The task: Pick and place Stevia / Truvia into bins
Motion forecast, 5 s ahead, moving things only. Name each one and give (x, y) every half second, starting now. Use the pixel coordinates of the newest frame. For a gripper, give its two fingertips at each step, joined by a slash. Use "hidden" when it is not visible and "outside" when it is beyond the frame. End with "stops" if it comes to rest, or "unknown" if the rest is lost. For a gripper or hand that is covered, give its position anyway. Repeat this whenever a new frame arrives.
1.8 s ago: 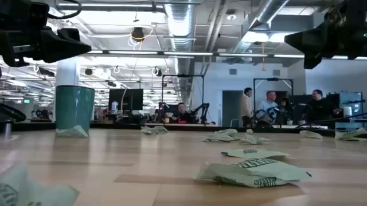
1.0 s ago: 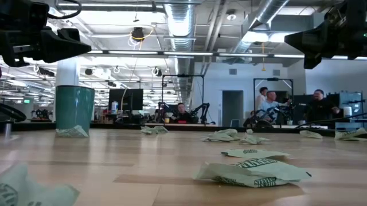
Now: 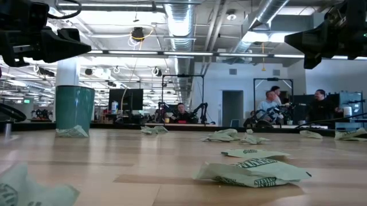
robot's left gripper: (90, 49)/(89, 49) (90, 47)/(90, 47) (96, 49)/(96, 49) (96, 49)/(96, 49) outside outside outside outside outside outside outside
robot's right gripper: (284, 40)/(284, 40) (284, 40)/(284, 40) (284, 36)/(284, 36) (287, 23)/(287, 23) (288, 20)/(288, 20) (288, 20)/(288, 20) (288, 21)/(288, 21) (288, 21)/(288, 21) (287, 23)/(287, 23) stops

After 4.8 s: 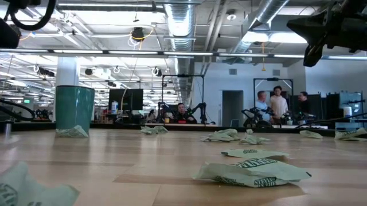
red plastic basket: hidden hidden hidden hidden (3, 79) (64, 72) (154, 83) (202, 94) (217, 107) (225, 111) (233, 122)
robot's left gripper: outside outside outside outside outside (115, 60)/(115, 60) (185, 74)/(185, 74) (203, 100)/(203, 100) (226, 101)/(226, 101) (231, 107)/(231, 107) (230, 107)/(232, 105)
robot's right gripper: (287, 24)/(287, 24) (286, 27)/(286, 27) (286, 28)/(286, 28) (285, 29)/(285, 29) (285, 30)/(285, 30) (285, 30)/(285, 30) (285, 31)/(285, 31) (281, 41)/(281, 41) stops

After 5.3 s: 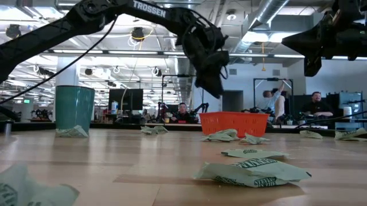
green Stevia packet: (311, 134) (311, 134) (311, 134) (311, 134) (311, 134) (311, 134) (311, 134) (311, 134) (310, 133) (304, 128) (298, 122)
robot's left gripper: (216, 97)/(219, 94) (175, 68)/(177, 66) (166, 49)/(167, 46) (153, 54)/(152, 50) (111, 82)/(107, 75) (90, 94)/(84, 90) (86, 96)/(81, 92) stops
robot's right gripper: (281, 42)/(281, 42) (281, 40)/(281, 40) (282, 39)/(282, 39) (283, 39)/(283, 39) (279, 36)/(279, 36) (284, 77)/(284, 77) (305, 104)/(305, 104) (318, 127)/(320, 126) (314, 137)/(320, 134) (314, 139)/(317, 137) (317, 131)/(317, 131)

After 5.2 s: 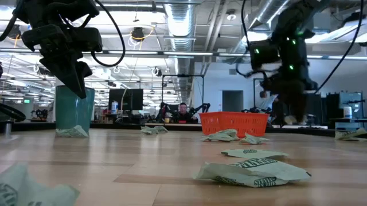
green Stevia packet: (72, 132) (72, 132) (72, 132) (72, 132) (72, 132) (75, 131) (121, 100) (178, 62) (208, 92) (216, 104) hidden
robot's left gripper: (86, 97)/(80, 92) (85, 97)/(80, 93) (73, 112)/(67, 109) (73, 115)/(61, 112) (71, 141)/(59, 143) (78, 135)/(76, 135) (112, 107)/(112, 107) (186, 65)/(186, 65) (212, 93)/(212, 93) (213, 95)/(213, 94) (191, 86)/(190, 83)
robot's right gripper: (297, 120)/(297, 120) (237, 88)/(238, 89) (233, 87)/(236, 89) (233, 87)/(237, 89) (233, 87)/(237, 89) (233, 87)/(236, 89) (235, 88)/(238, 90) (249, 93)/(251, 94) (265, 95)/(267, 94) (268, 95)/(270, 94) (268, 95)/(270, 94)

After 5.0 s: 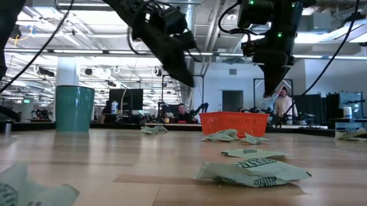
green Stevia packet: (151, 130) (151, 130) (151, 130) (150, 130) (142, 130) (142, 129) (150, 121) (176, 113) (202, 104) hidden hidden
robot's left gripper: (191, 86)/(190, 83) (141, 113)/(139, 112) (150, 121)/(152, 120) (148, 123)/(152, 124) (147, 132)/(152, 133) (147, 133)/(148, 134) (166, 117)/(166, 117) (215, 89)/(215, 89) (222, 93)/(222, 93) (218, 92)/(220, 90) (152, 99)/(154, 97)
robot's right gripper: (268, 95)/(270, 94) (264, 94)/(266, 93) (264, 94)/(266, 93) (264, 94)/(266, 93) (262, 94)/(265, 93) (262, 94)/(265, 93) (263, 94)/(266, 93) (277, 94)/(279, 92) stops

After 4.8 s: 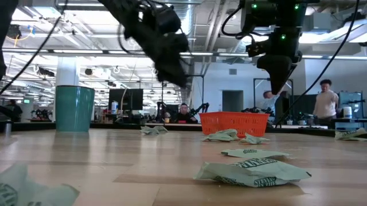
green Stevia packet: (150, 131) (150, 131) (150, 131) (151, 132) (165, 119) (182, 103) (201, 95) (215, 96) (216, 94) hidden hidden
robot's left gripper: (181, 88)/(182, 84) (147, 111)/(151, 110) (148, 119)/(152, 117) (149, 132)/(153, 132) (145, 133)/(149, 134) (158, 125)/(158, 125) (209, 83)/(209, 83) (214, 100)/(214, 100) (214, 98)/(216, 96) (199, 93)/(201, 89) (196, 95)/(196, 92)
robot's right gripper: (275, 94)/(277, 92) (274, 94)/(276, 92) (272, 94)/(274, 92) (272, 94)/(274, 92) (271, 94)/(274, 92) (270, 94)/(273, 92) (272, 94)/(275, 92) (274, 94)/(276, 92) (284, 94)/(286, 92) (329, 104)/(332, 102) (339, 115)/(339, 112)

